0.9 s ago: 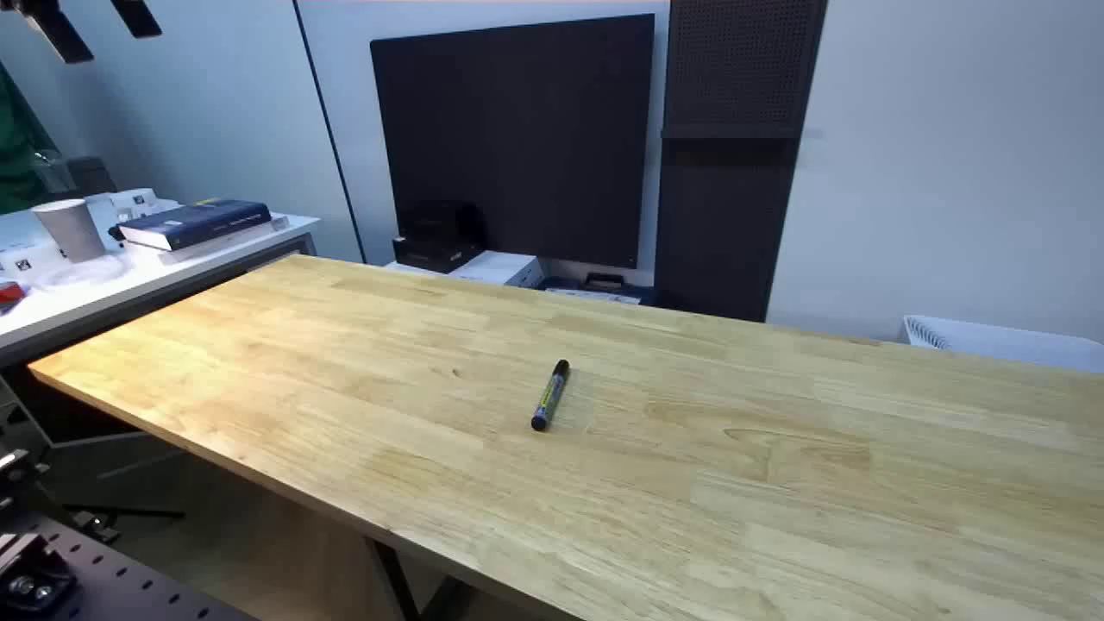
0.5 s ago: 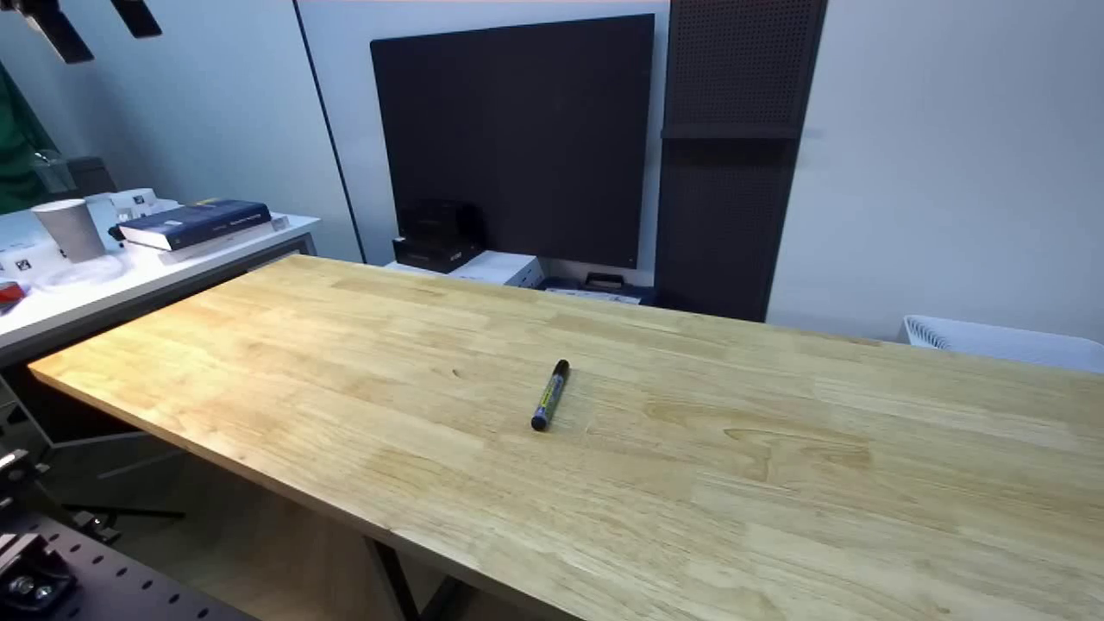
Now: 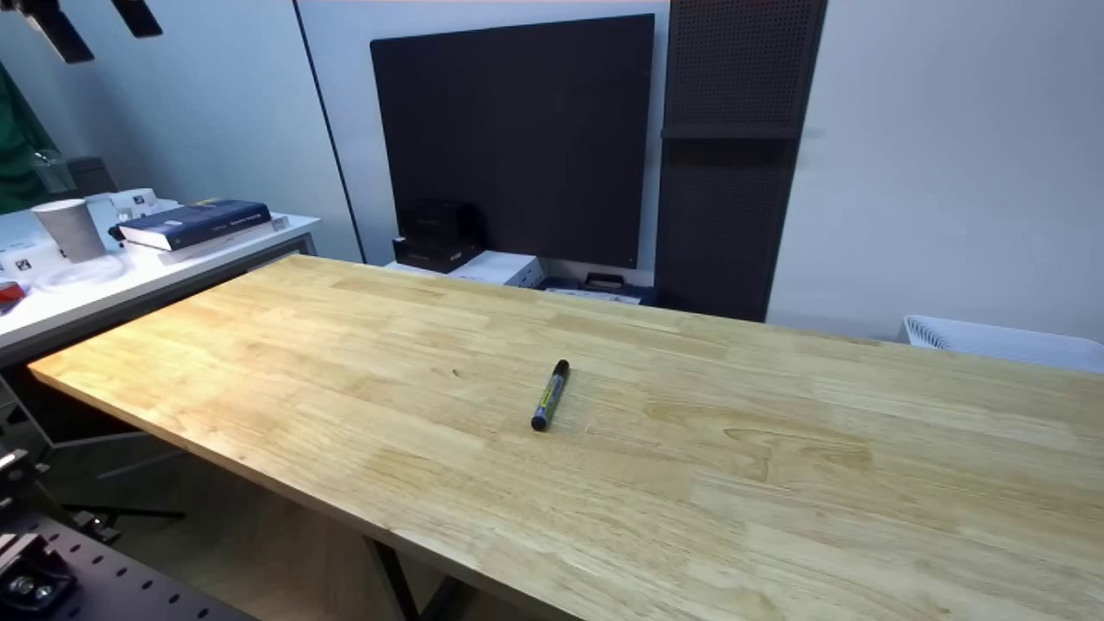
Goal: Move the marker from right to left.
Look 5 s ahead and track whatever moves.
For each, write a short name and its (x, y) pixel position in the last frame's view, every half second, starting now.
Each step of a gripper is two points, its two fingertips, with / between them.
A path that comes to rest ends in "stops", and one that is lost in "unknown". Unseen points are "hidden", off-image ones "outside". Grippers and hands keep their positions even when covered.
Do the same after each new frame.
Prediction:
gripper: (148, 30)/(84, 53) (273, 74)/(198, 80) (439, 213)/(366, 205) (471, 215)/(401, 212) (537, 290)/(475, 285) (577, 354)/(519, 342) (594, 386)/(534, 374) (583, 378)/(524, 368) (558, 384)/(509, 373) (561, 394)/(540, 389) (558, 392)/(545, 389)

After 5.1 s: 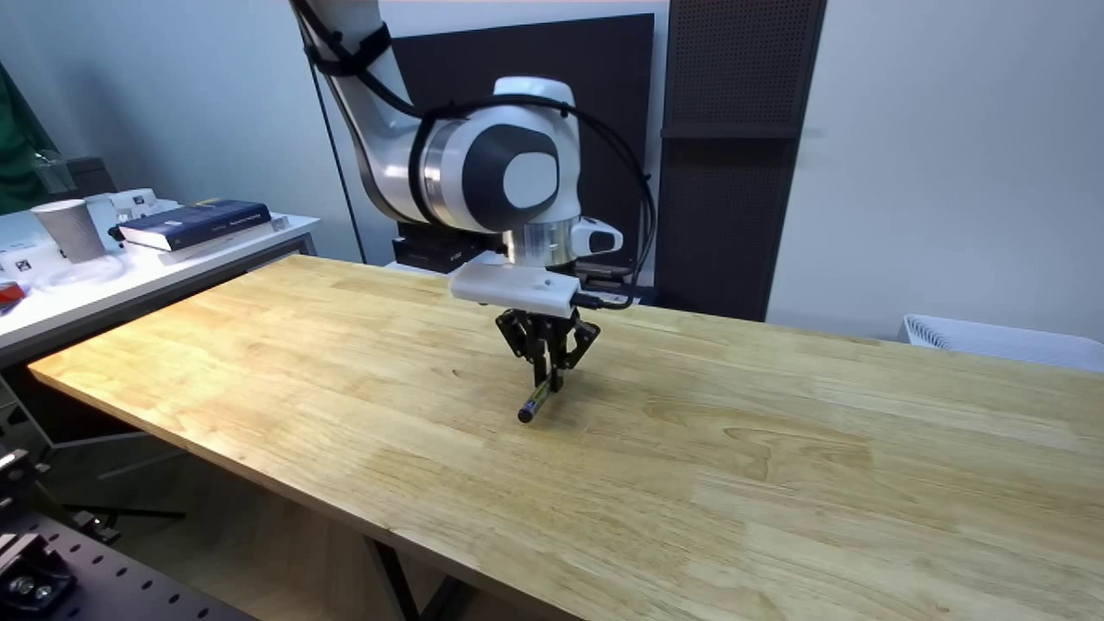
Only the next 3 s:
black marker with yellow label: (543, 390) (512, 340) (478, 340) (464, 364) stops
gripper: (557, 389)/(544, 386) (527, 335)/(514, 333) (488, 335)/(476, 333) (477, 363)/(466, 360) (481, 366)/(469, 363) (495, 361)/(457, 353) (501, 327)/(451, 318)

